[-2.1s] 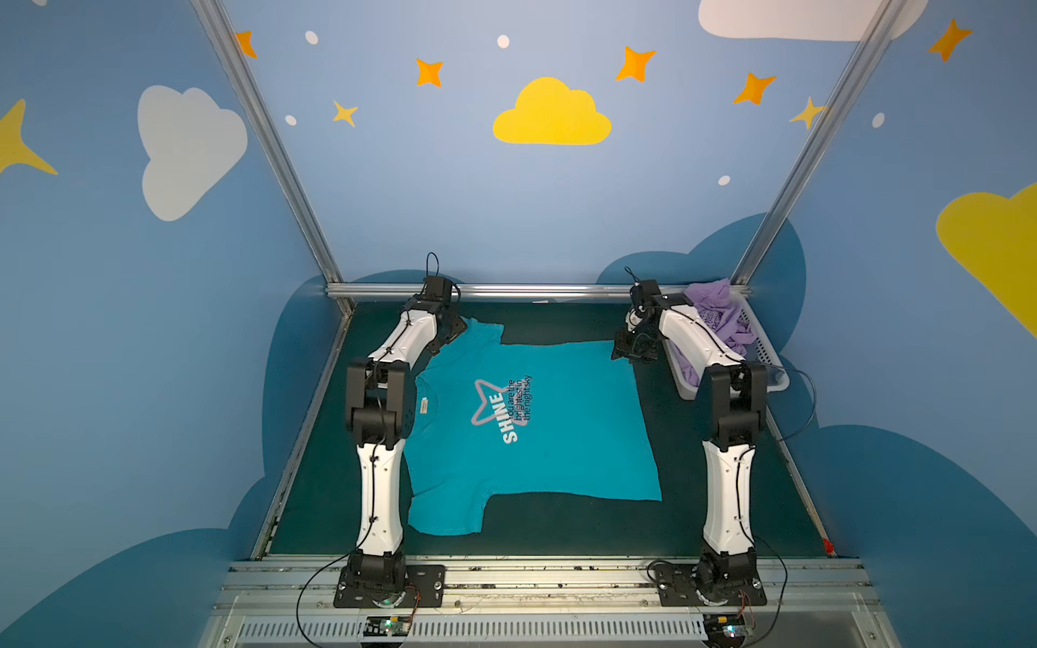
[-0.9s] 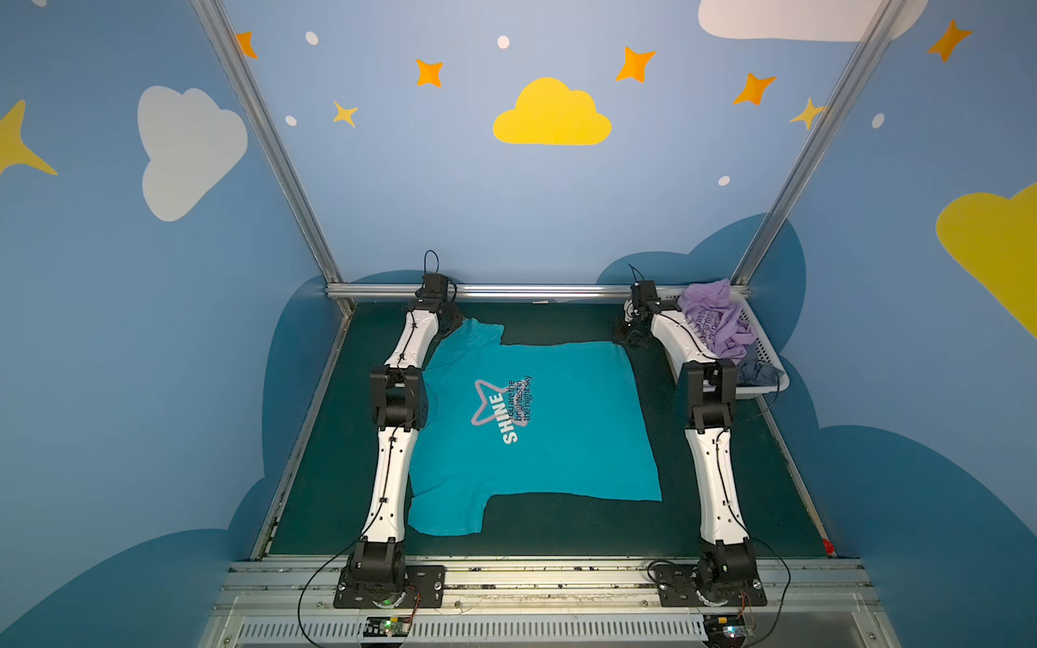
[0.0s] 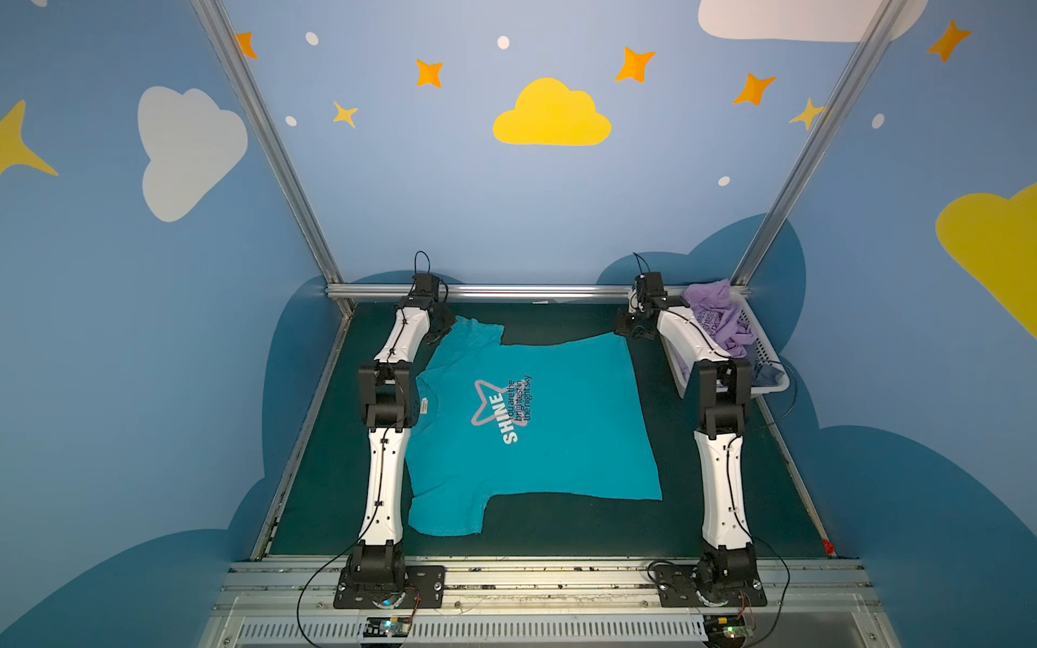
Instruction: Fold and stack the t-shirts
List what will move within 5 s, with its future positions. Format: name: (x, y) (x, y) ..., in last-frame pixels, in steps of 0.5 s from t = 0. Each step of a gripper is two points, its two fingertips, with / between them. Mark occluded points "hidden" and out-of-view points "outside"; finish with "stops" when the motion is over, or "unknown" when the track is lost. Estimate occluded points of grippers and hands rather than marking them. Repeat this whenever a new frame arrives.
teal t-shirt: (523, 423) (523, 423) (523, 423) (523, 424) (524, 429) (524, 437) (525, 444) stops
left gripper: (455, 319)/(447, 330) (457, 317)/(446, 330) (460, 324)/(452, 333) (451, 330)/(444, 336) (445, 348)/(439, 354) (442, 374)/(435, 381) (439, 398)/(432, 407) (441, 407)/(431, 418) (455, 403)/(441, 415) (477, 397)/(462, 407) (500, 391)/(483, 399)
right gripper: (617, 332)/(627, 337) (615, 332)/(625, 337) (615, 332)/(626, 337) (618, 333)/(628, 338) (622, 345)/(631, 350) (627, 364)/(635, 370) (631, 384)/(639, 391) (638, 405)/(650, 412) (653, 409)/(669, 417) stops

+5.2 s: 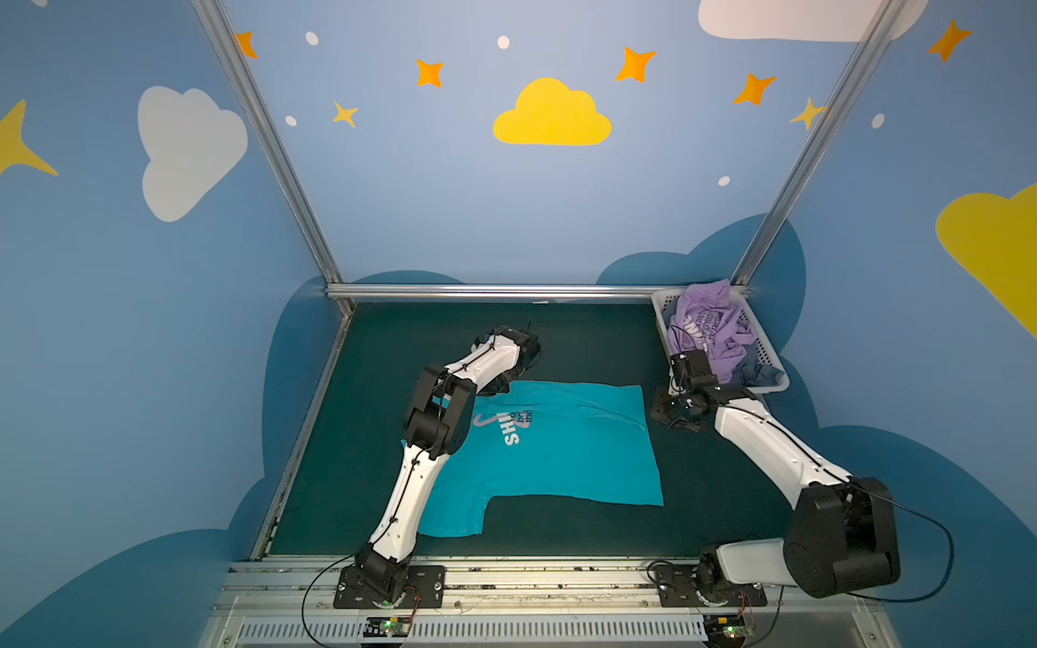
left gripper: (509, 389)/(491, 395) (503, 434)/(485, 437) (504, 445)/(486, 447) (488, 429)/(471, 432) (440, 414)/(426, 419) (425, 401)/(411, 408) (430, 393)/(418, 400) (432, 378)/(422, 385) (431, 360)/(421, 367) (431, 356)/(421, 363) (428, 376)/(414, 389)
right gripper: (653, 416)/(671, 424) (647, 416)/(664, 426) (639, 419)/(655, 428) (627, 422)/(643, 429) (619, 422)/(635, 429) (628, 420)/(644, 427) (628, 421)/(644, 429) (622, 438)/(639, 445) (619, 462)/(637, 468) (616, 462)/(634, 469) (565, 446)/(584, 449)

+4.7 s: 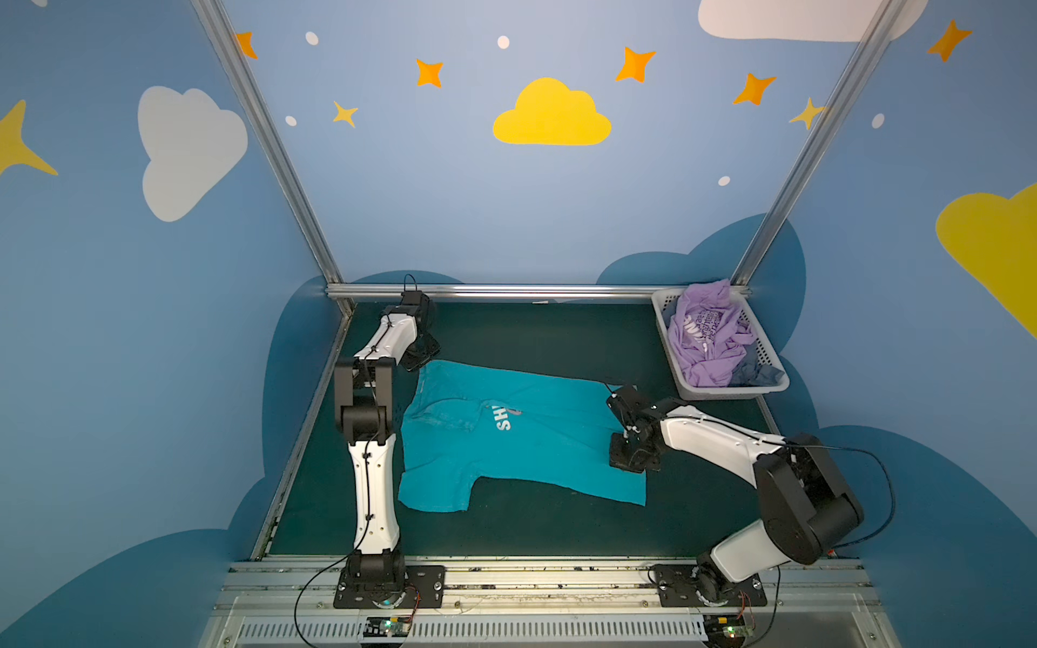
left gripper: (431, 358)/(420, 368) (427, 388)/(411, 403) (426, 404)/(409, 421) (424, 408)/(406, 424) (420, 411)/(402, 429) (418, 411)/(398, 431) (421, 389)/(402, 409) (431, 360)/(416, 374) (433, 352)/(420, 363) (430, 371)/(414, 384) (426, 434)/(403, 453)
right gripper: (612, 463)/(632, 470) (534, 435)/(551, 436) (481, 423)/(497, 421) (466, 427)/(482, 425) (471, 433)/(487, 430) (489, 448)/(506, 444) (526, 466)/(544, 464) (576, 473)/(594, 477) (601, 478)/(621, 485) (624, 487)/(643, 496) (643, 495)/(662, 504)

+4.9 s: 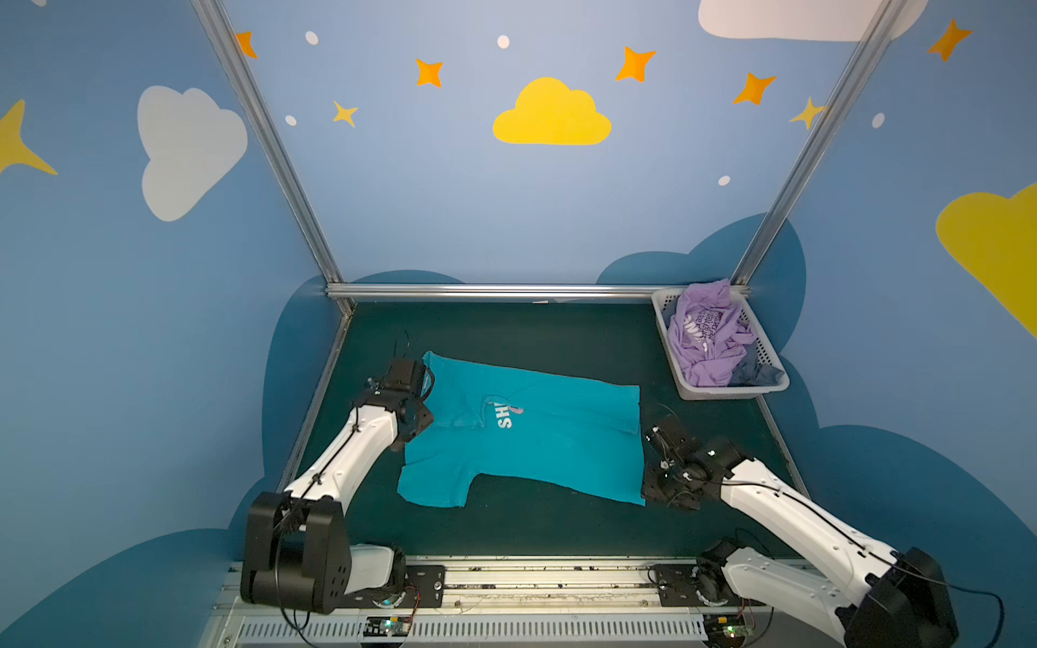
teal t-shirt: (515, 429) (515, 429) (517, 429) (522, 419) (524, 412) (525, 408) stops
left gripper: (426, 426)/(403, 446) (425, 480)/(404, 497) (426, 476)/(417, 484) (432, 422)/(423, 431) (440, 388)/(430, 397) (446, 371)/(436, 379) (446, 365)/(434, 374) (454, 344)/(439, 355) (450, 379)/(433, 390) (472, 356)/(456, 367) (488, 360)/(471, 370)
right gripper: (645, 494)/(664, 504) (633, 497)/(648, 505) (628, 490)/(640, 496) (625, 451)/(635, 458) (627, 432)/(637, 440) (632, 425)/(642, 434) (640, 426)/(650, 436) (635, 420)/(650, 430) (612, 414)/(629, 420) stops

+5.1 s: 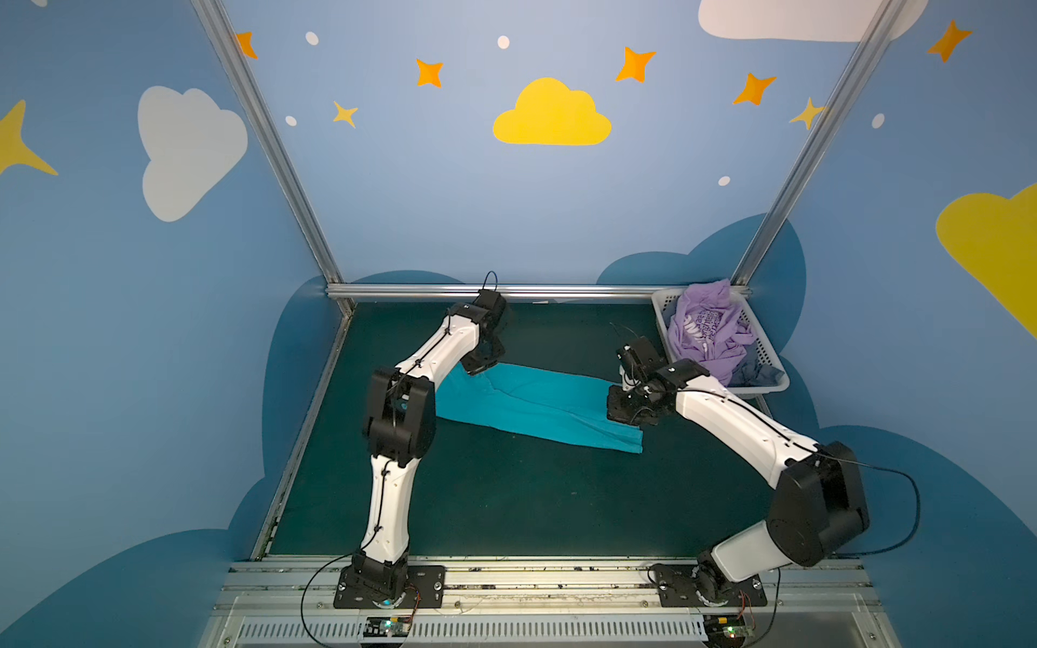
teal t-shirt: (527, 403) (527, 403) (526, 403) (525, 403) (538, 414) (556, 429) (556, 429) (556, 429) (555, 429) (554, 428) (554, 394)
left gripper: (491, 363)/(473, 373) (493, 361)/(477, 368) (490, 367)/(474, 375) (480, 383)/(462, 393) (510, 377)/(492, 385) (555, 365)/(537, 370) (538, 418)/(523, 423) (522, 471)/(510, 477) (518, 502)/(507, 508) (526, 509)/(517, 514) (527, 430)/(517, 436)
right gripper: (609, 418)/(629, 423) (608, 423)/(626, 429) (606, 430)/(623, 436) (602, 438)/(621, 443) (565, 472)/(581, 472) (516, 517)/(528, 509) (544, 518)/(557, 515) (572, 519)/(585, 520) (588, 518)/(600, 521) (591, 514)/(601, 518) (586, 433)/(596, 438)

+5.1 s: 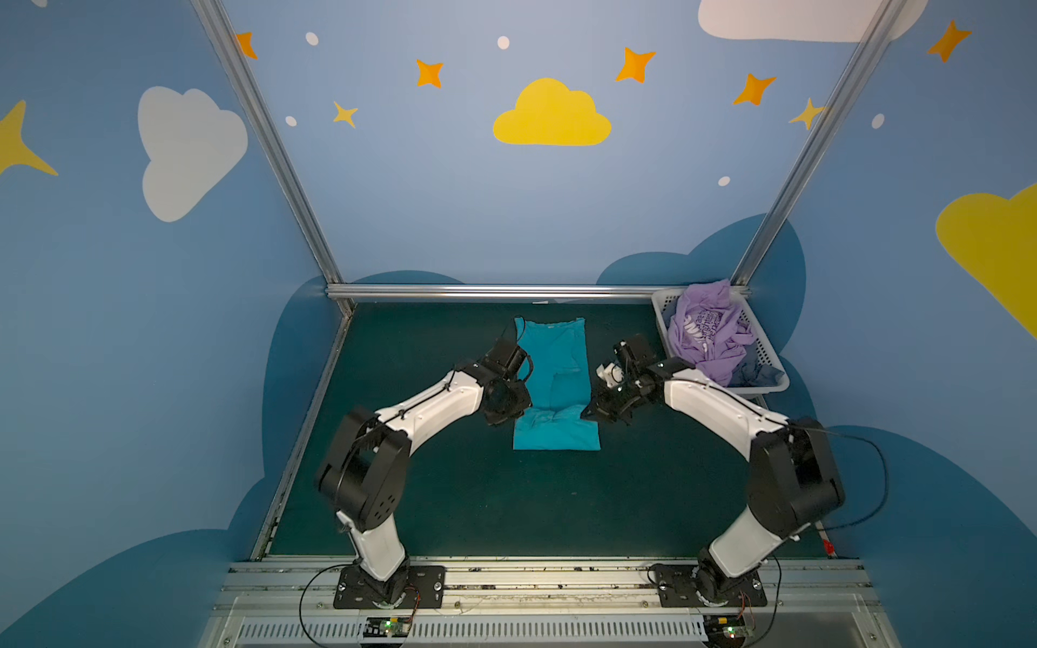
left gripper: (527, 410)/(517, 416) (522, 386)/(512, 392) (510, 349)/(494, 363) (514, 366)/(498, 379) (519, 404)/(507, 413) (522, 426)/(513, 433) (517, 425)/(507, 430) (519, 391)/(507, 399) (520, 357)/(507, 367) (521, 341)/(507, 353) (520, 375)/(504, 389)
right gripper: (585, 413)/(595, 418) (582, 387)/(590, 390) (595, 353)/(609, 366) (592, 369)/(608, 381) (585, 413)/(598, 421) (582, 434)/(593, 438) (588, 436)/(598, 442) (587, 408)/(598, 415) (586, 380)/(598, 388) (586, 360)/(599, 369) (588, 363)/(605, 372)

